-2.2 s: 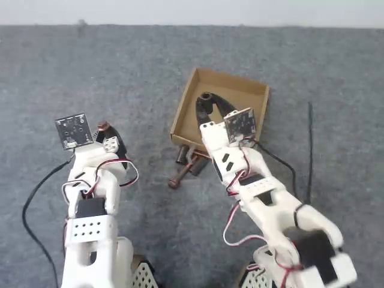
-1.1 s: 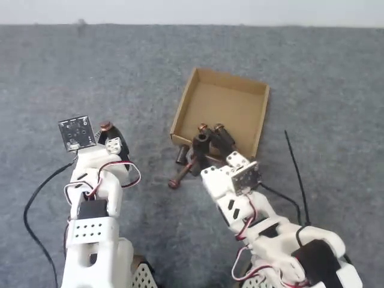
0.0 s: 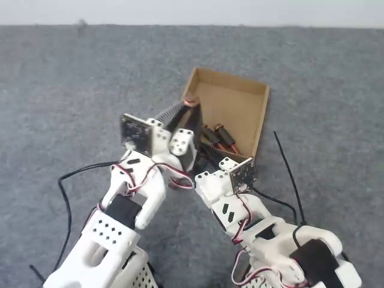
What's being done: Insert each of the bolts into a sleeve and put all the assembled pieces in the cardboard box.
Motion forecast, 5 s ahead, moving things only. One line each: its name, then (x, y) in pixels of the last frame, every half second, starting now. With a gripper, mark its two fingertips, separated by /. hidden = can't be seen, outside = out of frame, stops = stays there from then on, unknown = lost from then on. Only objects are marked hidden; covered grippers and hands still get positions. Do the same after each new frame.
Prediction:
copper bolt: (191, 107) (195, 112) (198, 116) (196, 118) (196, 125) (196, 134) (197, 141) (203, 140) (205, 140) (207, 142) (211, 142)
left gripper: (186, 104)/(196, 106) (190, 109)/(200, 112) (193, 113)/(203, 116) (191, 115)/(201, 118) (191, 121)/(201, 124) (191, 131)/(201, 134) (192, 137)/(201, 140) (192, 135)/(201, 142) (191, 134)/(200, 143) (187, 140)/(198, 148) (158, 139)/(173, 142)
right gripper: (187, 150)/(200, 143) (187, 150)/(200, 143) (187, 150)/(200, 143) (187, 150)/(200, 143) (188, 150)/(201, 143) (190, 149)/(204, 143) (192, 148)/(205, 142) (196, 145)/(210, 139) (197, 144)/(211, 138) (199, 144)/(213, 138) (203, 142)/(217, 137)

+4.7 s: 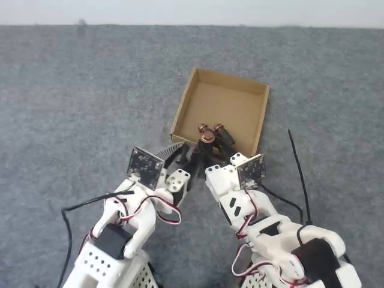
copper bolt: (208, 143) (213, 141) (232, 134) (235, 131) (238, 121) (239, 117) (237, 121) hidden hidden hidden (228, 127)
black sleeve: (207, 146) (212, 143) (232, 137) (235, 133) (238, 120) (239, 115) hidden hidden hidden hidden (226, 123)
left gripper: (184, 143)/(197, 150) (140, 137)/(156, 137) (127, 144)/(142, 143) (126, 145)/(132, 144) stops
right gripper: (200, 143)/(214, 138) (205, 141)/(220, 136) (224, 133)/(240, 130) (228, 129)/(242, 125) (231, 119)/(244, 115) (232, 116)/(245, 111) (230, 121)/(243, 116) (226, 128)/(239, 122) (221, 136)/(235, 128) (214, 147)/(228, 138) (204, 172)/(213, 158)

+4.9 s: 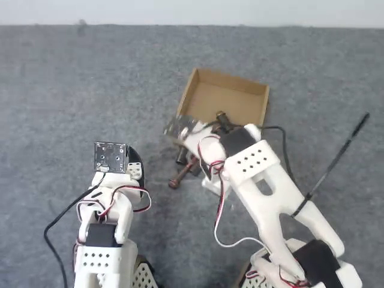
left gripper: (125, 146)/(129, 146) (125, 146)/(129, 146) (125, 146)/(129, 146) (121, 144)/(127, 143) (105, 134)/(121, 132) (107, 135)/(125, 133) stops
right gripper: (204, 169)/(214, 155) (204, 184)/(210, 169) (207, 190)/(213, 175) (202, 183)/(207, 168) (194, 180)/(195, 165) (192, 178)/(192, 163) (191, 175)/(190, 159) (193, 171)/(193, 156) (195, 171)/(199, 156) (196, 170)/(202, 157) (197, 172)/(205, 160)

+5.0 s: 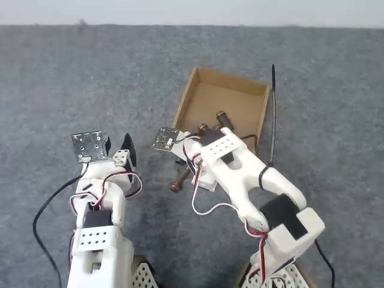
left gripper: (109, 136)/(128, 133) (109, 136)/(128, 133) (109, 136)/(128, 133) (124, 140)/(144, 137) (144, 153)/(163, 154) (165, 165)/(181, 170) (174, 173)/(190, 179) (166, 173)/(182, 177) (163, 172)/(180, 175) (163, 170)/(181, 172) (161, 166)/(179, 164)
right gripper: (197, 172)/(205, 160) (199, 169)/(206, 157) (230, 163)/(242, 155) (278, 163)/(292, 162) stops

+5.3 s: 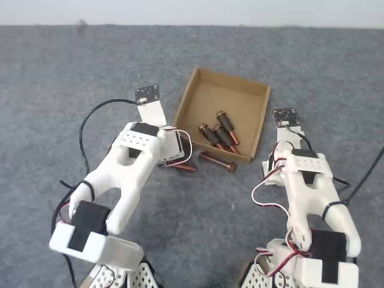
copper bolt: (178, 166) (176, 168) (176, 168) (175, 166) (170, 162) (161, 164) (153, 173) (150, 173) (149, 169) hidden (146, 165)
left gripper: (160, 161)/(176, 157) (154, 166)/(171, 162) (160, 169)/(177, 167) (162, 163)/(179, 160) (156, 161)/(171, 154) (149, 162)/(161, 153) (143, 162)/(157, 156) (142, 163)/(155, 160) (143, 162)/(152, 160) stops

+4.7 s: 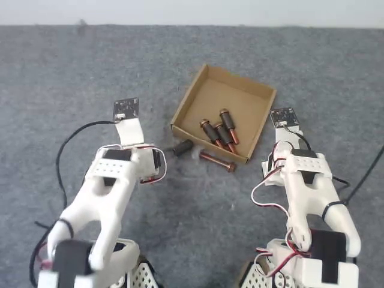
copper bolt: hidden (146, 165) hidden hidden hidden hidden hidden hidden (144, 162) (144, 139) (164, 114)
black sleeve: hidden hidden hidden hidden (229, 144) (225, 129) (214, 126) (203, 128) (199, 148) (199, 152) (200, 153)
left gripper: (144, 162)/(152, 161) (142, 160)/(150, 158) (140, 160)/(149, 158) (139, 160)/(147, 158) (138, 160)/(146, 158) (140, 159)/(148, 158) (142, 157)/(151, 156) (142, 157)/(151, 156) (142, 154)/(150, 153) (141, 133)/(150, 132) (160, 114)/(169, 114)
right gripper: (278, 163)/(292, 162) (278, 163)/(292, 162) (264, 155)/(278, 153) (250, 147)/(264, 144) (221, 146)/(236, 141) (217, 130)/(232, 127) (206, 125)/(222, 123) (196, 128)/(211, 125) (192, 149)/(206, 143) (192, 153)/(206, 146) (193, 153)/(206, 147)

